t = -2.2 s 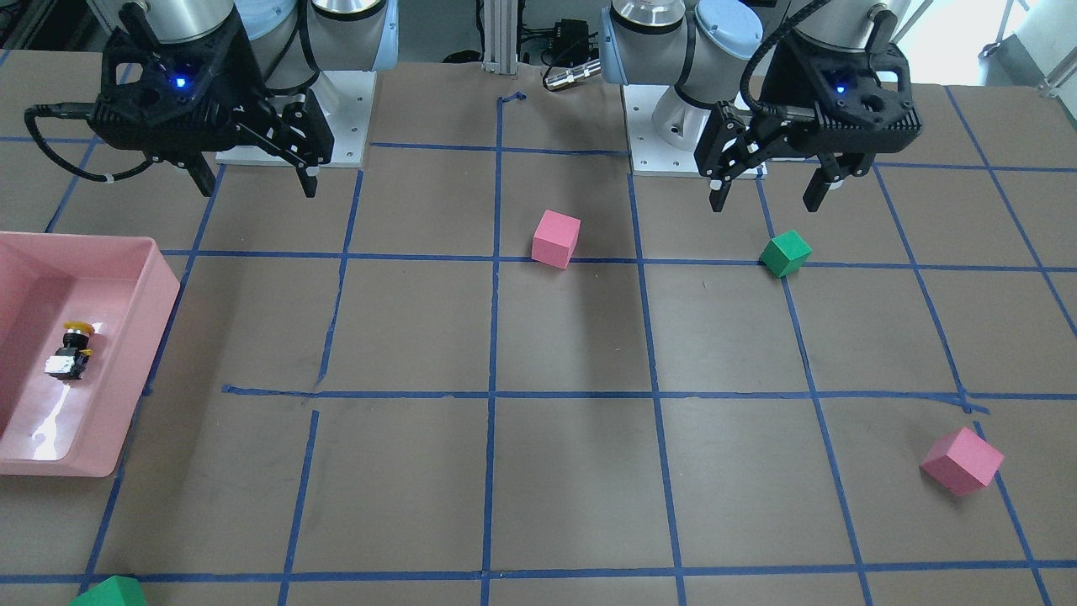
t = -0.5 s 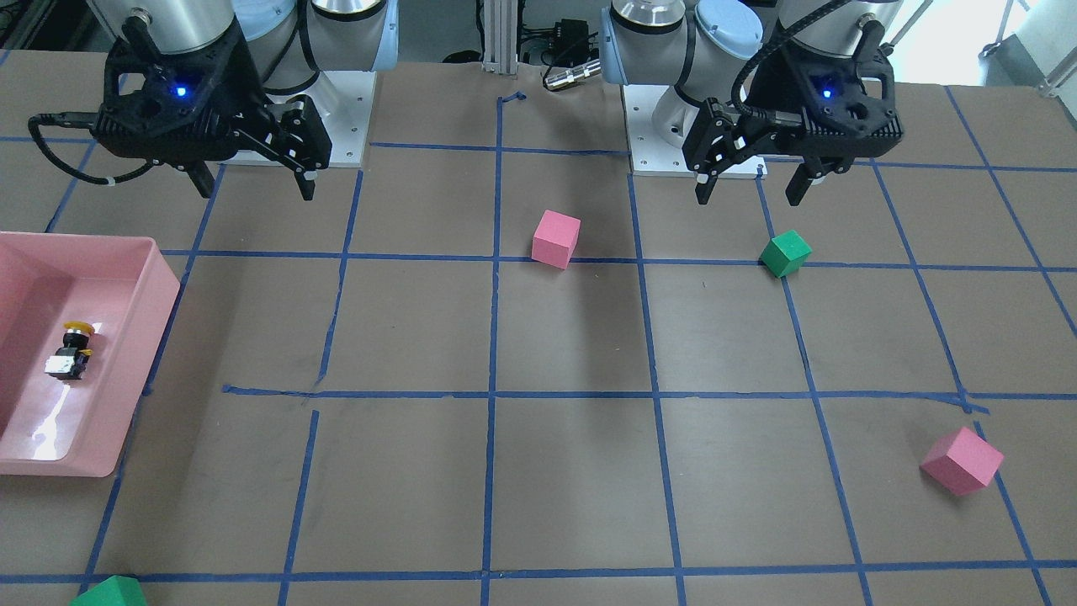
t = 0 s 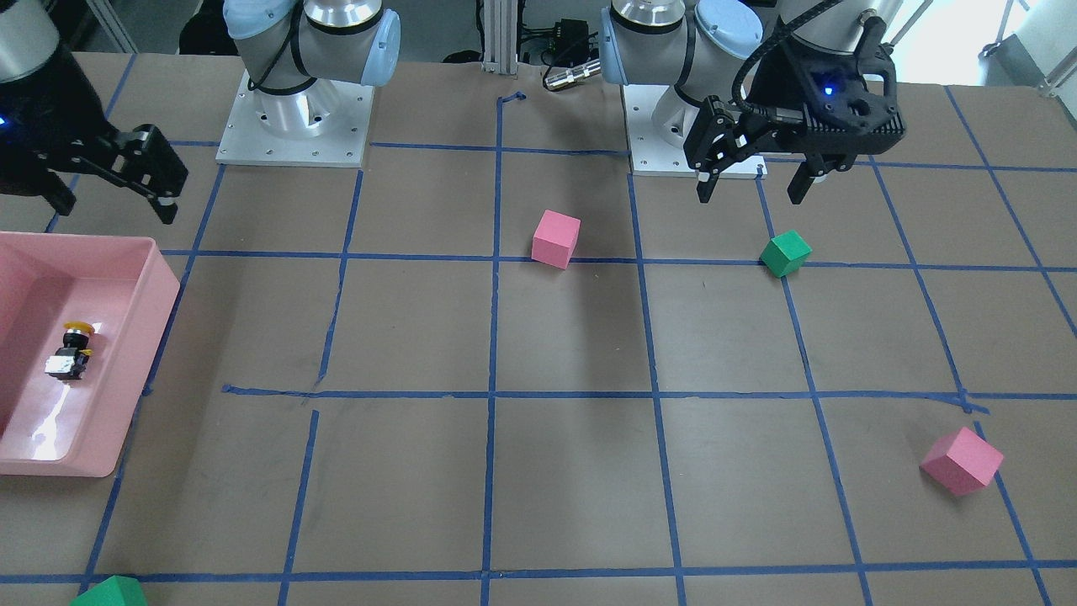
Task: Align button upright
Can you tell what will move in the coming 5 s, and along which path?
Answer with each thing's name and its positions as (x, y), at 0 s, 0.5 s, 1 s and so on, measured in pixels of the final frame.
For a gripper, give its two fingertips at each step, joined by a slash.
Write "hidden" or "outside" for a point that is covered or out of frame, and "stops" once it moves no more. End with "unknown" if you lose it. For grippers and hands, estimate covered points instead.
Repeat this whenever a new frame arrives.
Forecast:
yellow-capped black push button: (69, 352) (69, 352) (69, 352) (69, 352) (69, 352) (69, 352) (69, 352) (52, 333) (31, 309) hidden hidden
robot's right gripper: (171, 217)/(77, 208) (74, 247)/outside (66, 315)/outside (85, 340)/(16, 340) (98, 351)/(32, 350) (101, 351)/(38, 350) (86, 350)/(54, 349) (64, 331)/(35, 329) (5, 298)/outside (150, 315)/(115, 313) (354, 380)/(324, 377)

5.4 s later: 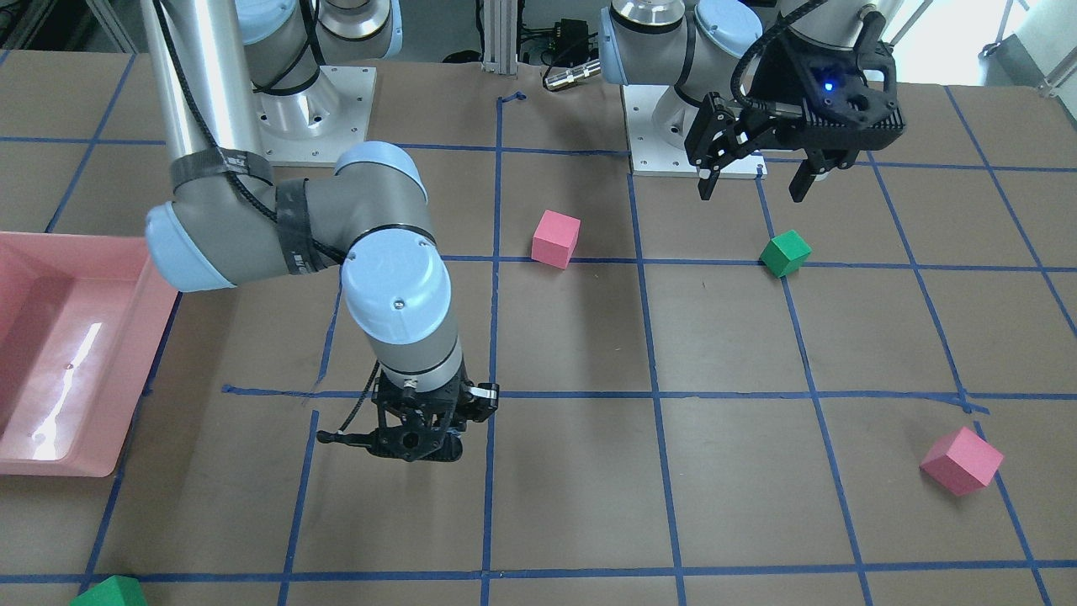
robot's left gripper: (790, 196)/(706, 195) (790, 197)/(706, 196) (789, 197)/(705, 196) (786, 218)/(702, 215) (781, 237)/(697, 234) (769, 265)/(688, 262) (716, 320)/(639, 316) (651, 367)/(576, 362) (598, 401)/(527, 399) (568, 425)/(502, 424) (548, 435)/(484, 436)
robot's right gripper: (461, 420)/(432, 418) (518, 424)/(491, 423) (525, 428)/(499, 428) (520, 426)/(493, 427) (535, 420)/(475, 420) (486, 371)/(413, 374) (323, 281)/(235, 293) (286, 223)/(192, 233) (288, 220)/(194, 228) (288, 221)/(195, 221) (288, 215)/(195, 214)

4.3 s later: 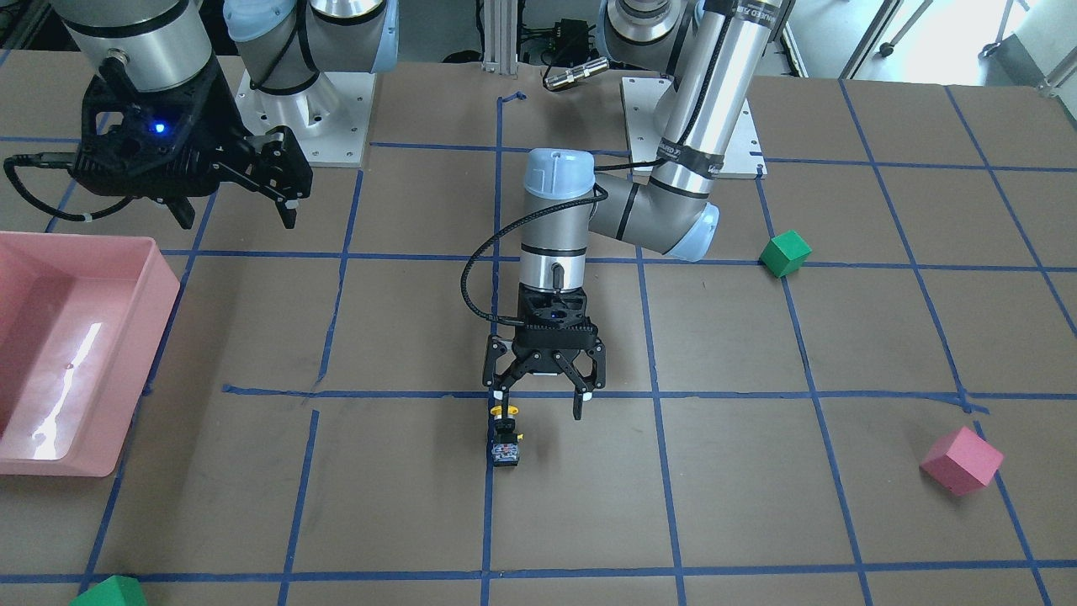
robot's left gripper: (575, 418)/(508, 418) (553, 433)/(490, 434) (539, 436)/(477, 436) (530, 434)/(472, 432) (519, 432)/(487, 431) (516, 431)/(489, 429) (509, 439)/(481, 438) (519, 427)/(489, 426) (527, 386)/(498, 384) (527, 374)/(499, 374) (516, 380)/(488, 382)
robot's right gripper: (288, 221)/(195, 222) (288, 216)/(195, 215) (287, 215)/(194, 213) (286, 216)/(192, 214) (283, 218)/(189, 216) (281, 219)/(188, 217) (280, 220)/(186, 218) (269, 219)/(174, 214) (276, 203)/(181, 200) (305, 190)/(215, 194) (306, 191)/(217, 195)

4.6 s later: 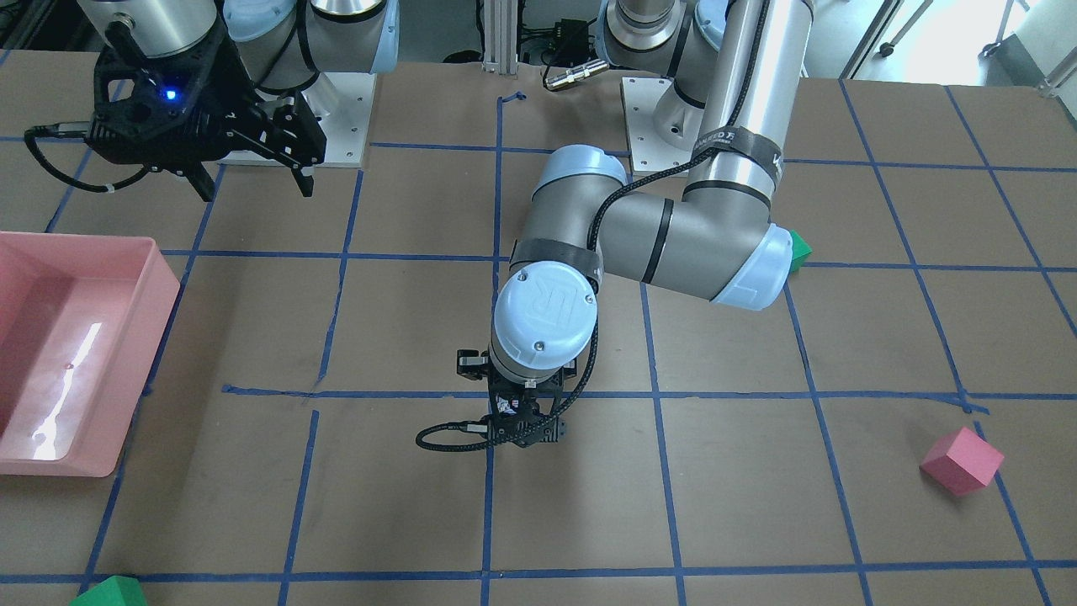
robot's left gripper: (525, 377)/(496, 377) (516, 378)/(488, 380) (503, 369)/(477, 375) (506, 380)/(482, 387) (517, 376)/(469, 391) (569, 377)/(506, 397) (674, 314)/(597, 306) (759, 237)/(673, 219) (809, 251)/(714, 240) (807, 252)/(714, 250) (797, 243)/(706, 242)

